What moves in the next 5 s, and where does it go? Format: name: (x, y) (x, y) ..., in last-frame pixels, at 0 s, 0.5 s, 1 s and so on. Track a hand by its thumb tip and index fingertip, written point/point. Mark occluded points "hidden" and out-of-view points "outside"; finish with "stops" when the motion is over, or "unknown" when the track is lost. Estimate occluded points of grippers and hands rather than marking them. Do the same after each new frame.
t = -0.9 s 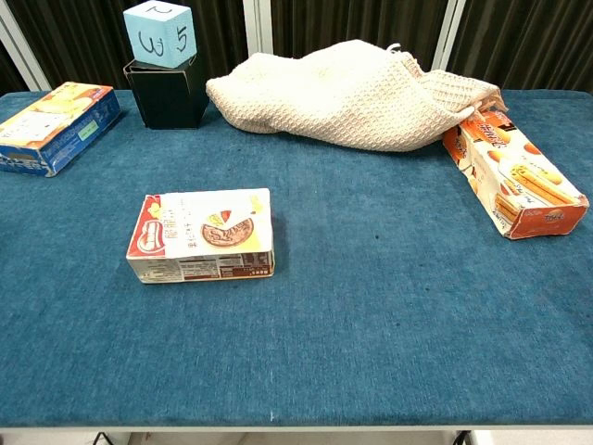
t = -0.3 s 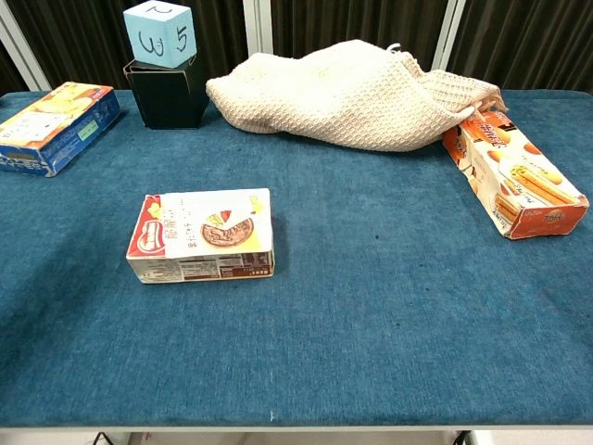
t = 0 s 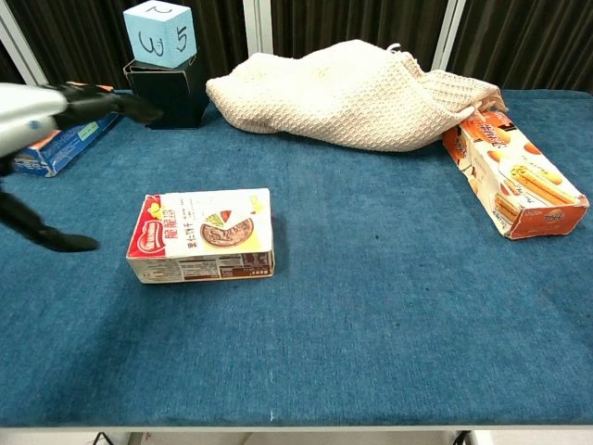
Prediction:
Nestle wafer biscuit box: (202, 235) (202, 235) (202, 235) (206, 225) (232, 173) (267, 139) (257, 159) (235, 158) (214, 154) (198, 151) (194, 150)
left robot hand: (95, 245)/(159, 115) (202, 272)/(253, 159) (221, 270)/(249, 173) (228, 264)/(247, 173) (250, 207)/(254, 117) (282, 157)/(267, 81) (270, 178)/(253, 107) (244, 174)/(230, 106) (206, 173)/(210, 86) (173, 161)/(193, 60) (163, 139)/(195, 42)

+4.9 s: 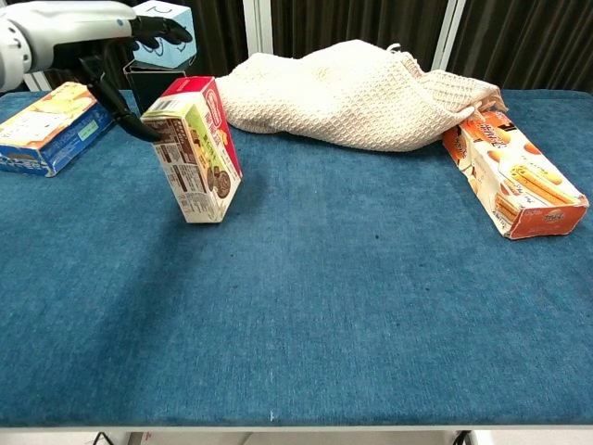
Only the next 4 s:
Nestle wafer biscuit box: (195, 150) (192, 150) (187, 149) (185, 134) (199, 122) (214, 145) (208, 168) (201, 173) (201, 173)
left robot hand: (159, 137)/(190, 39) (178, 145)/(214, 54) (186, 148)/(219, 76) (183, 131)/(200, 81) (187, 116)/(195, 70) (193, 142)/(197, 99) (185, 171)/(188, 111) (153, 174)/(162, 84) (124, 164)/(141, 66)

